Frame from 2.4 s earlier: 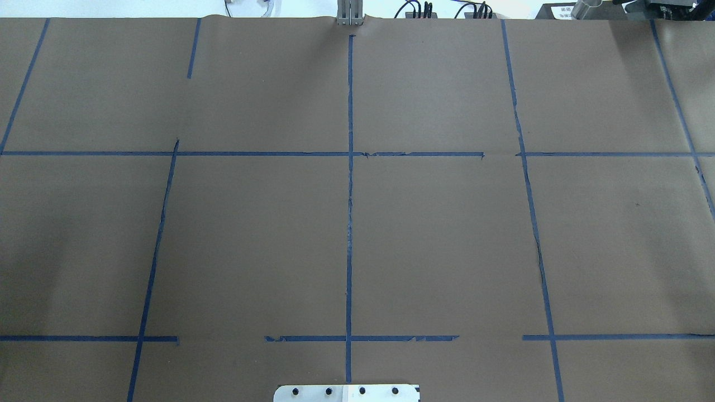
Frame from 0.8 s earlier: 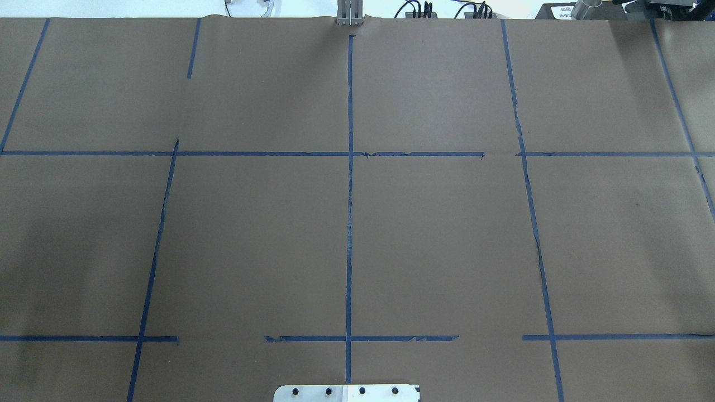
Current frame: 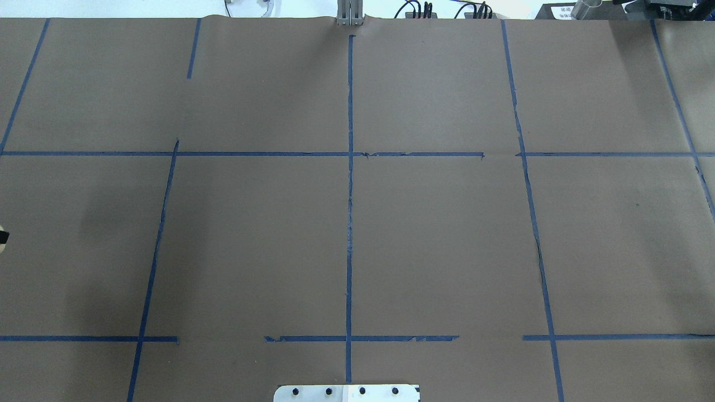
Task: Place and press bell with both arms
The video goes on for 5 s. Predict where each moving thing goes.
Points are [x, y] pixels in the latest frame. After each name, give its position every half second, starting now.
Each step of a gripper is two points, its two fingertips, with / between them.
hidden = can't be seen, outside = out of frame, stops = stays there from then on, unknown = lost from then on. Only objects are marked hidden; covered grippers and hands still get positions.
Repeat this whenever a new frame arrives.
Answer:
blue desk bell: [0, 239] [69, 188] [193, 185] [300, 183] [339, 181] [346, 177] stops
robot's left gripper: outside/[15, 238] [68, 185]/[99, 185] [198, 183]/[230, 180] [291, 184]/[321, 178] [334, 180]/[361, 174] [333, 178]/[371, 173] [322, 160]/[364, 158] [216, 129]/[259, 137] [60, 112]/[102, 126] outside outside
robot's right gripper: outside outside outside outside outside outside outside outside outside [650, 151]/[694, 150] [525, 157]/[571, 158]

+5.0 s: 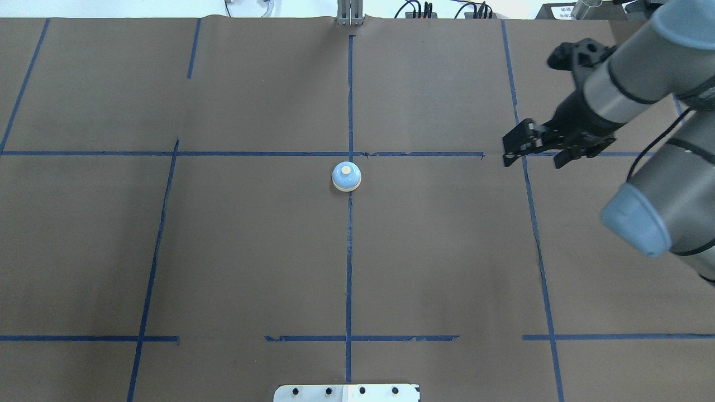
robot's right gripper: [510, 160]/[556, 162] [385, 169]/[430, 172] [345, 166]/[364, 168] [349, 167]/[349, 167] [349, 172]/[349, 172] [344, 165]/[344, 165] [358, 123]/[377, 126] [458, 89]/[498, 90] [606, 111]/[644, 104] outside outside

